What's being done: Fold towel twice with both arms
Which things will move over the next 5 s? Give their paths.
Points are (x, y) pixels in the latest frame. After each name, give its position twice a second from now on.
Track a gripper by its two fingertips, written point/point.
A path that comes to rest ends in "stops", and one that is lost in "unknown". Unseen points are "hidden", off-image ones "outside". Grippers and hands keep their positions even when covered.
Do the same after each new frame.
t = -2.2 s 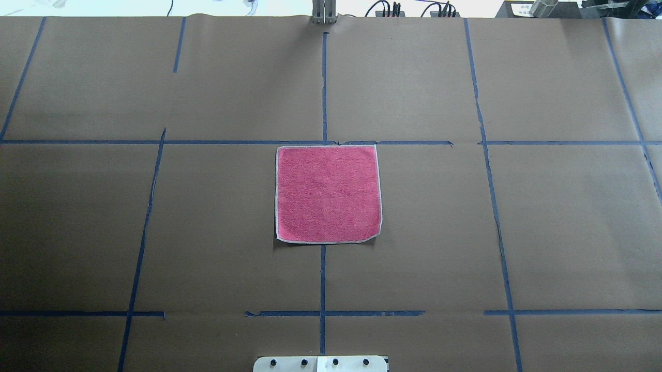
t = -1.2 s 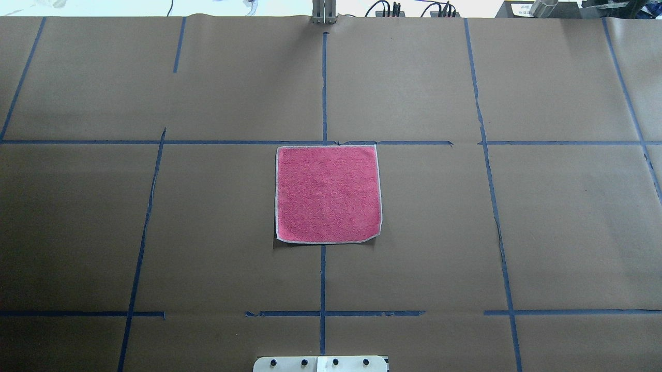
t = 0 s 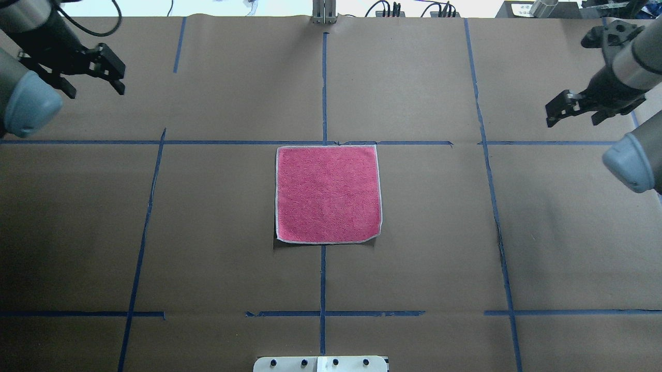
robot's left gripper: (77, 95)/(122, 92) (181, 133)/(226, 122) (238, 188)/(279, 172) (259, 231)/(295, 208) (260, 242)/(294, 218) (257, 244)/(291, 221) (256, 245)/(290, 222) (258, 246)/(291, 224) (259, 251)/(293, 230) (261, 252)/(291, 233) (267, 249)/(289, 235)
robot's right gripper: (548, 124)/(590, 122) (446, 146)/(487, 153) (403, 188)/(445, 198) (384, 226)/(425, 237) (369, 238)/(409, 250) (375, 215)/(413, 228) (374, 209)/(411, 223) (370, 212)/(406, 225) stops

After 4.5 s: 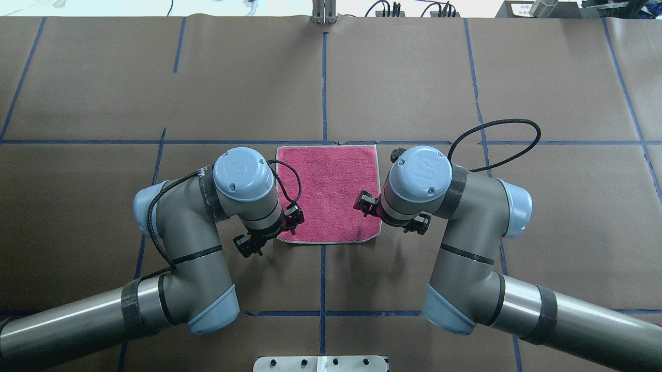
robot's left gripper: (260, 252)/(291, 233) (266, 249)/(289, 235) (272, 246)/(286, 237) (272, 244)/(285, 236) (275, 243)/(284, 237) (277, 242)/(283, 238) stops
robot's right gripper: (368, 214)/(404, 228) (367, 214)/(403, 229) (366, 214)/(403, 229) (366, 214)/(403, 229) (366, 214)/(402, 229) (366, 214)/(402, 229) (365, 214)/(402, 229) (365, 218)/(401, 233) (363, 228)/(398, 245) (366, 222)/(400, 239) (372, 224)/(395, 235)

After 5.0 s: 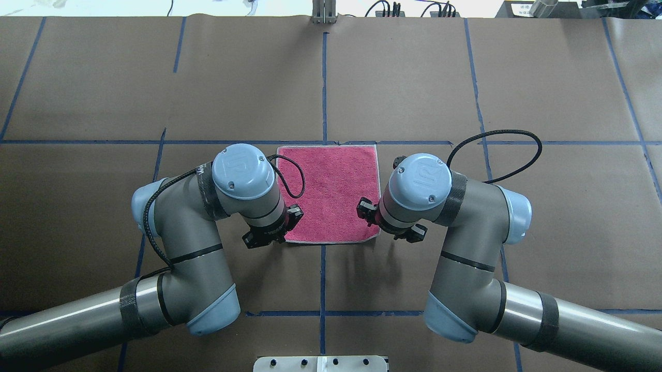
pink and grey towel: (328, 194) (328, 194) (328, 194) (328, 194) (328, 194) (328, 190) (329, 183) (329, 181) stops
robot's left gripper: (280, 239)/(281, 239) (281, 239)/(281, 239) (281, 239)/(281, 239) (281, 238)/(282, 238) (281, 238)/(281, 238) (280, 229)/(280, 229) (281, 215)/(281, 215) (279, 209)/(279, 208) (284, 205)/(284, 204) (287, 198)/(287, 197) (290, 181)/(290, 181)
robot's right gripper: (371, 223)/(395, 235) (374, 227)/(388, 234) (375, 230)/(386, 236) (379, 236)/(382, 238) (379, 238)/(380, 238) (382, 225)/(383, 226) (385, 219)/(385, 219) (386, 218)/(386, 219) (378, 211)/(378, 212) (371, 198)/(371, 198) (379, 187)/(380, 187)

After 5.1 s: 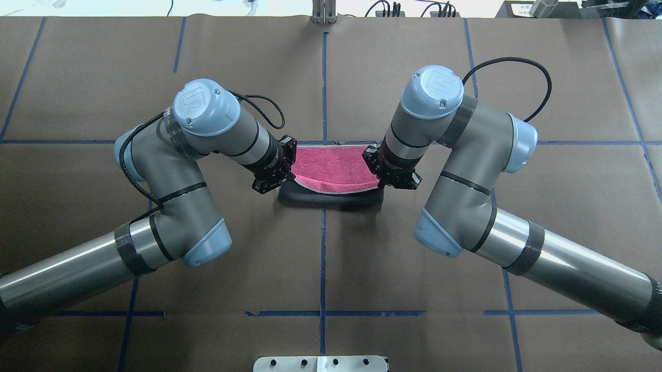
robot's left gripper: (291, 178)/(291, 178) (292, 169)/(292, 168) (284, 157)/(284, 157) (283, 157)/(283, 157) (284, 155)/(284, 155) (284, 153)/(284, 153) (281, 149)/(281, 149) (277, 156)/(282, 137) (261, 156)/(274, 120) (231, 160)/(255, 129) (239, 177)/(268, 154)
robot's right gripper: (381, 185)/(381, 186) (382, 180)/(383, 181) (387, 173)/(387, 173) (382, 170)/(383, 171) (376, 165)/(377, 165) (379, 165)/(379, 165) (380, 164)/(380, 164) (377, 158)/(388, 166) (380, 137)/(409, 158) (416, 126)/(449, 145) (454, 132)/(491, 144)

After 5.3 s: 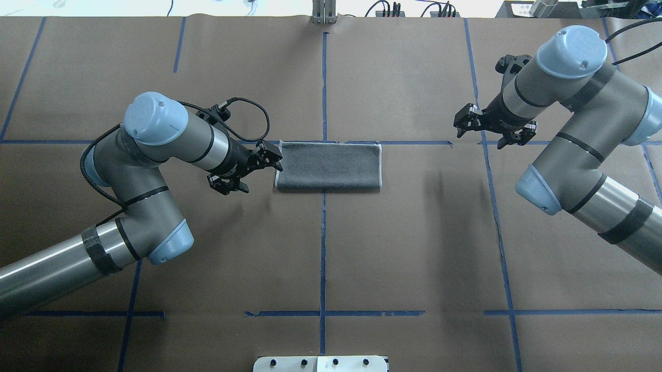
pink and grey towel: (328, 165) (328, 165) (328, 165) (328, 165) (328, 165) (328, 165) (328, 165) (329, 165) (331, 165) (336, 165) (346, 166)
robot's left gripper: (249, 188)/(280, 169) (264, 190)/(284, 179) (266, 190)/(282, 180) (270, 188)/(287, 179) (273, 188)/(286, 180) (274, 188)/(286, 181) (276, 190)/(288, 184) (281, 188)/(282, 187) (281, 184)/(282, 184) (297, 169)/(298, 169) (318, 160)/(319, 159)

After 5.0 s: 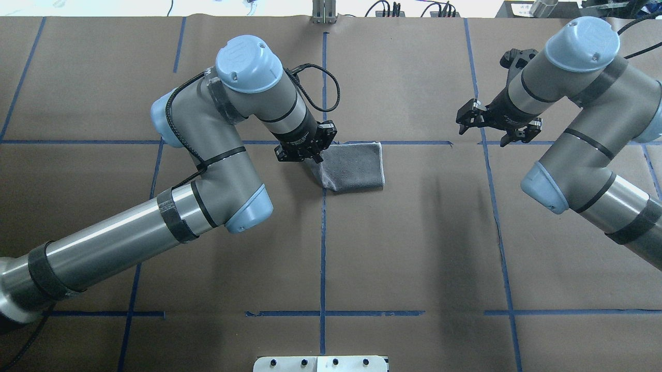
robot's left gripper: (318, 160)/(318, 160) (334, 155)/(334, 155) (355, 156)/(356, 156) (364, 165)/(365, 165) (374, 167)/(374, 167) (379, 169)/(379, 169) (376, 170)/(382, 170) (372, 161)/(412, 159) (311, 131)/(354, 133) (174, 89)/(216, 101) (33, 73)/(72, 89)
robot's right gripper: (462, 132)/(499, 143) (485, 139)/(524, 150) (505, 145)/(544, 153) (514, 148)/(554, 157) (524, 155)/(565, 164) (526, 155)/(566, 165) (527, 156)/(567, 165) (525, 152)/(566, 161) (528, 136)/(569, 145) (564, 121)/(607, 122) (651, 114)/outside

